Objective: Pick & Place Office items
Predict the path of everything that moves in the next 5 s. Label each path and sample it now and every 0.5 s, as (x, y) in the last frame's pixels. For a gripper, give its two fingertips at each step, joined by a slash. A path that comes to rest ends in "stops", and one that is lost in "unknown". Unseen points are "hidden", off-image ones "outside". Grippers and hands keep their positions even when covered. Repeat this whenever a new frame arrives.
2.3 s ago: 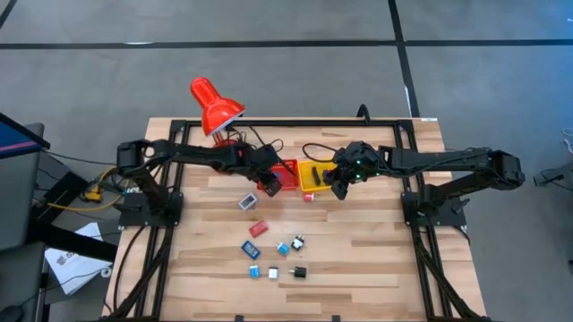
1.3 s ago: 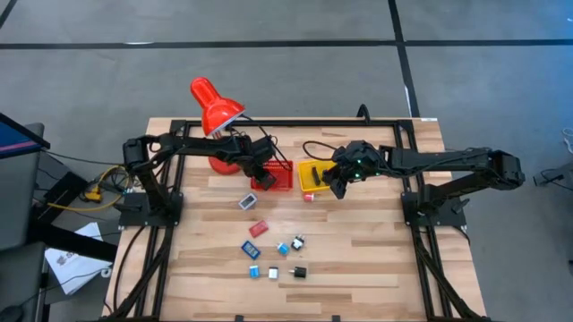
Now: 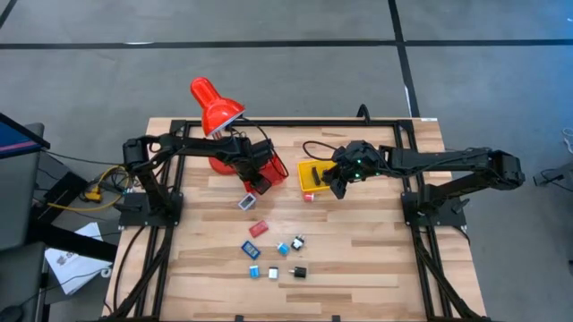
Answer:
red stamp pad: (258, 229) (258, 229) (258, 229) (258, 229) (258, 229) (258, 229) (258, 229) (258, 229) (258, 229) (260, 228) (268, 213)
robot's left gripper: (253, 182)/(258, 187) (255, 183)/(261, 188) (258, 184)/(263, 190) (257, 178)/(263, 184) (279, 182)/(282, 189) (280, 194)/(283, 207) (271, 207)/(271, 224) (259, 211)/(262, 227) (253, 219)/(258, 234) (255, 223)/(258, 231) (271, 205)/(274, 213)
robot's right gripper: (322, 179)/(324, 174) (322, 179)/(324, 174) (322, 179)/(324, 175) (322, 179)/(324, 175) (321, 188)/(323, 183) (321, 203)/(324, 188) (321, 203)/(323, 188) (320, 199)/(324, 184) (320, 199)/(324, 184) (320, 199)/(323, 183) (312, 187)/(320, 182)

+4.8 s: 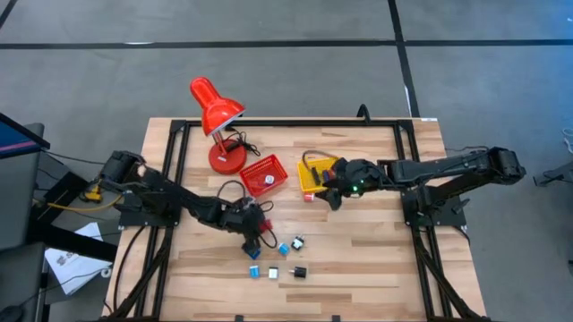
red stamp pad: (262, 227) (276, 191) (278, 183) (278, 180) (278, 179) (280, 176) (295, 171) (311, 173) hidden hidden hidden
robot's left gripper: (261, 224)/(263, 231) (279, 184)/(284, 189) (279, 179)/(284, 184) (278, 177)/(284, 183) (279, 177)/(284, 182) (278, 176)/(286, 184) (265, 170)/(275, 184) (259, 165)/(269, 180) stops
robot's right gripper: (315, 194)/(323, 185) (305, 174)/(313, 169) (283, 180)/(292, 176) (277, 180)/(284, 177) (280, 177)/(282, 177) (280, 177)/(282, 176) (290, 168)/(292, 167) (310, 170)/(312, 170) (312, 171)/(314, 171) (309, 174)/(310, 173) (308, 175)/(310, 174)

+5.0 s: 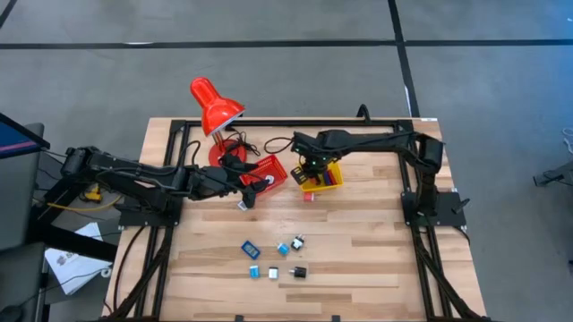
robot's left gripper: (259, 166)/(269, 180) (259, 166)/(269, 180) (259, 166)/(269, 180) (259, 166)/(269, 180) (259, 166)/(269, 180) (259, 166)/(269, 180) (259, 166)/(269, 180) (259, 166)/(269, 180) (259, 166)/(269, 180) (260, 166)/(270, 179) (264, 181)/(271, 196)
robot's right gripper: (308, 175)/(310, 174) (308, 180)/(311, 178) (308, 180)/(311, 178) (308, 180)/(311, 178) (307, 180)/(310, 178) (307, 181)/(311, 178) (308, 176)/(313, 173) (310, 171)/(313, 166) (330, 172)/(333, 167) (338, 166)/(340, 162) (331, 170)/(334, 166)

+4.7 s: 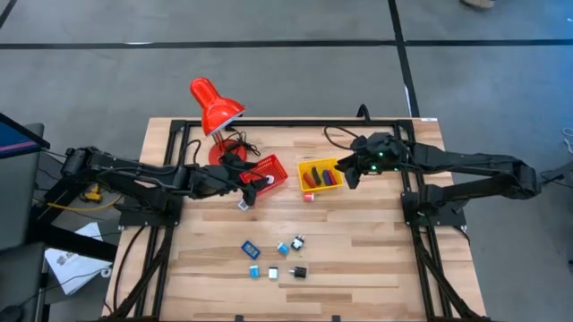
blue stamp pad: (251, 250) (251, 250) (251, 250) (251, 250) (251, 250) (251, 250) (257, 251) (272, 230) (280, 218) stops
robot's left gripper: (258, 164)/(269, 177) (263, 196)/(268, 212) (255, 233)/(250, 250) (254, 239)/(249, 254) (251, 245)/(245, 259) (253, 244)/(248, 254) (258, 249)/(256, 258) (271, 228)/(273, 233) (278, 220)/(281, 220) (279, 215)/(283, 215) (282, 213)/(285, 213)
robot's right gripper: (335, 167)/(338, 163) (329, 172)/(332, 168) (328, 174)/(331, 170) (328, 175)/(331, 171) (328, 175)/(331, 171) (328, 175)/(331, 171) (318, 179)/(320, 173) (312, 198)/(310, 180) (300, 213)/(295, 198) (290, 218)/(284, 207) (287, 217)/(283, 209)

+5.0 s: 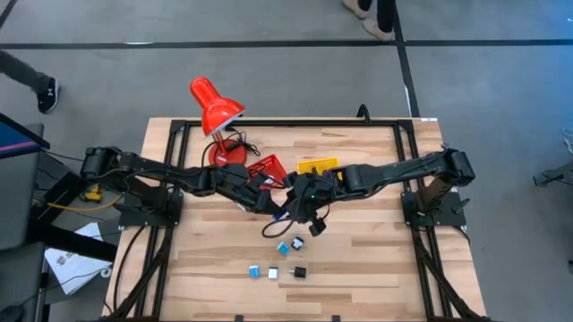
blue stamp pad: (281, 214) (282, 214) (285, 214) (303, 189) (321, 164) hidden hidden hidden hidden hidden hidden
robot's left gripper: (282, 213)/(285, 213) (282, 213)/(285, 212) (282, 210)/(286, 211) (282, 197)/(287, 203) (283, 176)/(290, 183) stops
robot's right gripper: (287, 217)/(283, 209) (287, 213)/(285, 210) (291, 214)/(289, 211) (315, 201)/(315, 198) (324, 165)/(326, 164) (321, 171)/(323, 170) stops

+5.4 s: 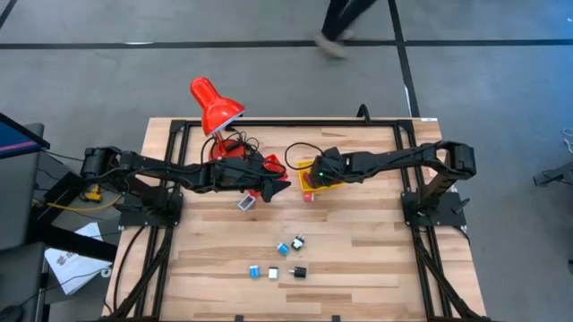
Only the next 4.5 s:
robot's left gripper: (284, 175)/(291, 183) (284, 175)/(291, 183) (284, 174)/(291, 182) (284, 174)/(291, 182) (282, 175)/(289, 185) (281, 181)/(287, 192) (254, 199)/(262, 210) (241, 194)/(252, 205) (240, 202)/(251, 212) (252, 220)/(256, 224)
robot's right gripper: (325, 172)/(328, 171) (327, 173)/(329, 172) (326, 173)/(328, 172) (323, 179)/(330, 177) (322, 170)/(332, 163) (347, 174)/(355, 164) (350, 176)/(358, 166) (344, 174)/(352, 164) (338, 179)/(346, 170) (330, 178)/(337, 168)

